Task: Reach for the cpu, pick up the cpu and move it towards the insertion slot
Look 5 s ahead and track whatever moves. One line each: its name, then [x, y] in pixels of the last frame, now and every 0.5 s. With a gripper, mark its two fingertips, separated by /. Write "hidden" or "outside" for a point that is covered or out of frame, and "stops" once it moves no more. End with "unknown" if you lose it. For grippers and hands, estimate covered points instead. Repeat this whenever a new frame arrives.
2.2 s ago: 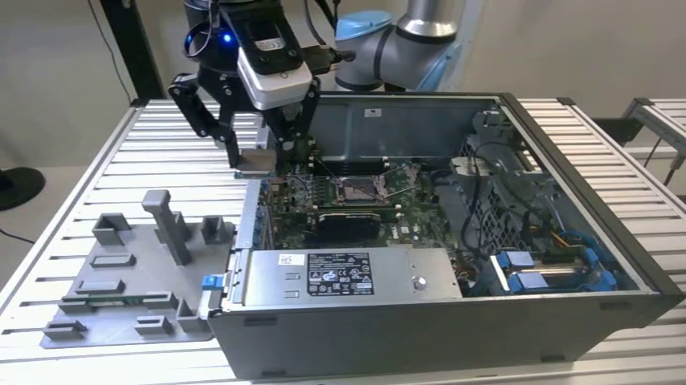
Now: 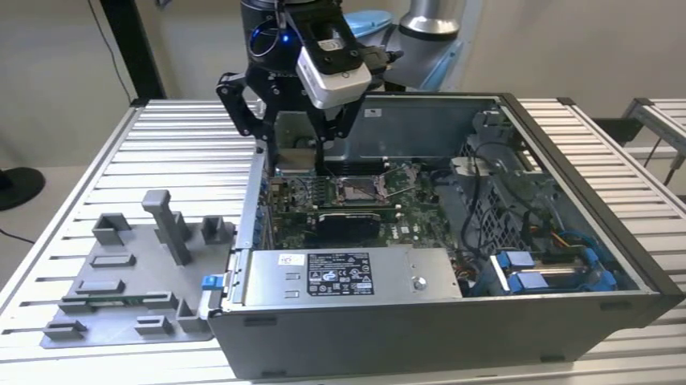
square silver CPU: [296, 159] [304, 159] [312, 159] [320, 159] [327, 159] [340, 159] [354, 159] [367, 159] [379, 158] [387, 157] [387, 157]
gripper: [304, 169]/[304, 169] [311, 169]/[311, 169] [319, 169]/[319, 169] [327, 169]/[327, 169] [335, 169]/[335, 169] [344, 169]/[344, 169] [358, 169]/[358, 169] [376, 169]/[376, 169] [389, 169]/[389, 169] stops

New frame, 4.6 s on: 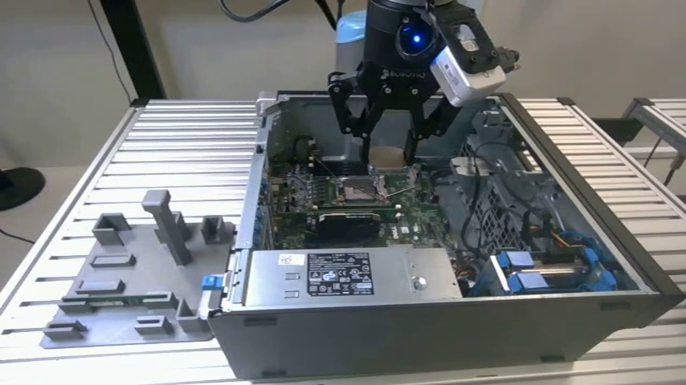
square silver CPU: [387, 157] [387, 156] [385, 152] [383, 147] [381, 142] [379, 138] [377, 135] [376, 131] [374, 127] [374, 124] [374, 121]
gripper: [391, 168]/[391, 168] [390, 168]/[390, 168] [389, 164]/[389, 164] [387, 158]/[387, 158] [385, 152]/[385, 152] [383, 146]/[383, 146] [381, 142]/[381, 142] [380, 138]/[380, 138] [378, 135]/[378, 135] [376, 130]/[376, 130] [374, 126]/[374, 126]

